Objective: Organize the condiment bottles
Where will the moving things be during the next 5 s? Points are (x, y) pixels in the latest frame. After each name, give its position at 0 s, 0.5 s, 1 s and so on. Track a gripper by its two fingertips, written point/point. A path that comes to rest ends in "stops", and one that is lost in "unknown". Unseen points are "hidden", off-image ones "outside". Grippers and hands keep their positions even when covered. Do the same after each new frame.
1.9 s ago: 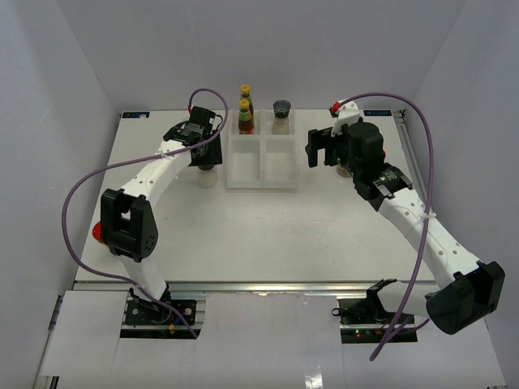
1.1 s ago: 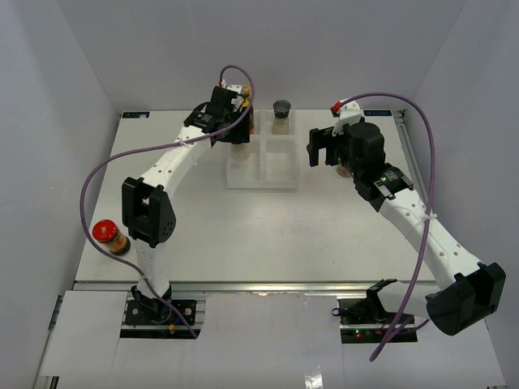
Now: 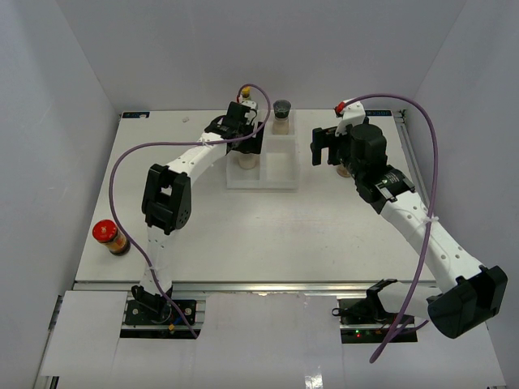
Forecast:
red-lidded sauce jar: hidden (369, 165) (369, 165) (369, 165) (369, 165) (370, 164) (372, 164) (363, 178) (338, 193) (315, 182) (289, 144)
robot's left gripper: (236, 145)/(257, 149) (227, 138)/(251, 142) (211, 163)/(236, 167) (208, 170)/(234, 173) (208, 171)/(233, 174) (207, 171)/(232, 174) (206, 171)/(232, 174) (205, 172)/(230, 174) (204, 174)/(230, 175) (203, 175)/(229, 176) (190, 166)/(216, 163)
robot's right gripper: (312, 144)/(342, 137) (332, 140)/(363, 136) (366, 153)/(396, 158) (368, 159)/(396, 164) (363, 156)/(390, 161) (363, 158)/(385, 162) (365, 158)/(385, 161) (364, 174)/(384, 177) (327, 192)/(347, 189) (306, 176)/(326, 169) (275, 134)/(294, 126)

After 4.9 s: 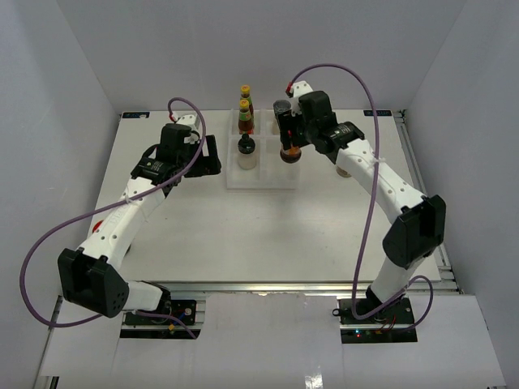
red-lidded sauce jar: (291, 144) (283, 145) (279, 149) stops
red-lidded sauce jar: (111, 237) (111, 237) (111, 237) (111, 237) (111, 237) (111, 237) (111, 237) (111, 237) (111, 237) (113, 237) (133, 223)
robot's left gripper: (195, 167)/(221, 165) (185, 164)/(211, 160) (181, 171)/(206, 164) (168, 176)/(193, 165) (133, 191)/(155, 173) (111, 220)/(129, 197) (101, 231)/(118, 207) (92, 236)/(108, 211) (98, 245)/(111, 220) (104, 245)/(114, 224) (106, 239)/(119, 220)
robot's right gripper: (283, 139)/(303, 132) (271, 140)/(289, 132) (270, 148)/(287, 141) (270, 143)/(293, 134) (278, 129)/(303, 120) (287, 143)/(313, 134) (291, 145)/(317, 136) (291, 147)/(317, 138) stops

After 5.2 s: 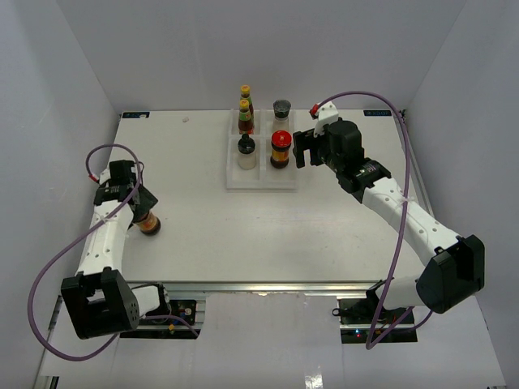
red-lidded sauce jar: (143, 217) (191, 195) (241, 169) (269, 153) (279, 158) (280, 160) stops
robot's left gripper: (132, 223)/(148, 207) (180, 195)/(201, 188) (232, 160)/(255, 160) (260, 147)/(281, 149) (268, 156)/(288, 160) (272, 158)/(291, 162) (273, 156)/(296, 161) (261, 140)/(287, 144) (222, 145)/(251, 146) (209, 156)/(237, 155) (206, 153)/(234, 152)
robot's right gripper: (294, 149)/(320, 140) (295, 149)/(321, 140) (310, 143)/(338, 137) (344, 135)/(374, 137) (349, 135)/(378, 137) (349, 135)/(378, 138) (347, 137)/(375, 141) (343, 154)/(369, 156) (343, 158)/(369, 160) (342, 151)/(367, 152) (340, 149)/(365, 150)

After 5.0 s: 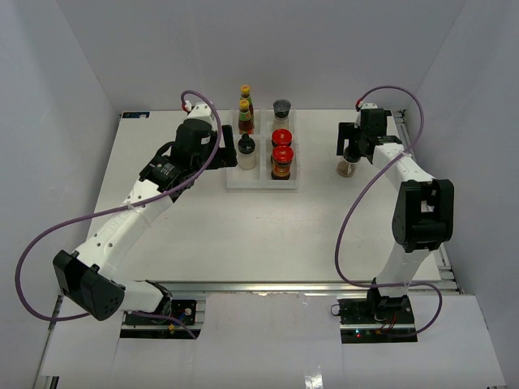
black-capped shaker of brown spice: (349, 160) (348, 160) (343, 163) (328, 180) (298, 211) (253, 177) (242, 159) (246, 160) (248, 164) stops
robot's left gripper: (206, 153)/(234, 152) (204, 153)/(231, 151) (204, 153)/(231, 152) (200, 157)/(228, 155) (194, 158)/(222, 155) (188, 159)/(217, 156) (178, 155)/(208, 151) (178, 152)/(207, 147) (180, 155)/(209, 150) (180, 154)/(209, 149) (183, 149)/(213, 146)
robot's right gripper: (340, 149)/(365, 150) (337, 157)/(361, 157) (339, 157)/(358, 157) (320, 182)/(338, 177) (292, 217)/(309, 207) (242, 176)/(259, 166) (236, 160)/(252, 152) (238, 160)/(255, 152) (240, 163)/(256, 155) (237, 164)/(258, 154) (242, 155)/(265, 144)

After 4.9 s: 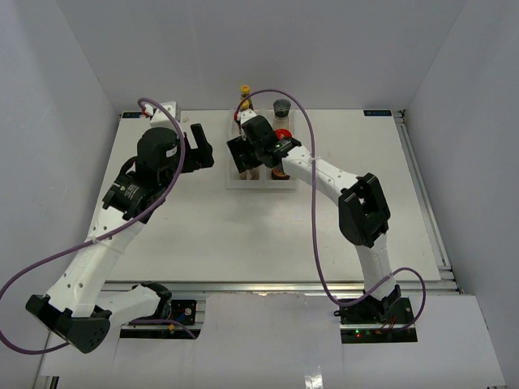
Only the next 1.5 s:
robot's left gripper: (181, 151)/(211, 147) (199, 155)/(227, 153) (203, 163)/(230, 162) (201, 161)/(228, 160)
robot's right gripper: (239, 163)/(262, 152) (268, 141)/(296, 135) (299, 165)/(328, 161) (304, 162)/(333, 159)

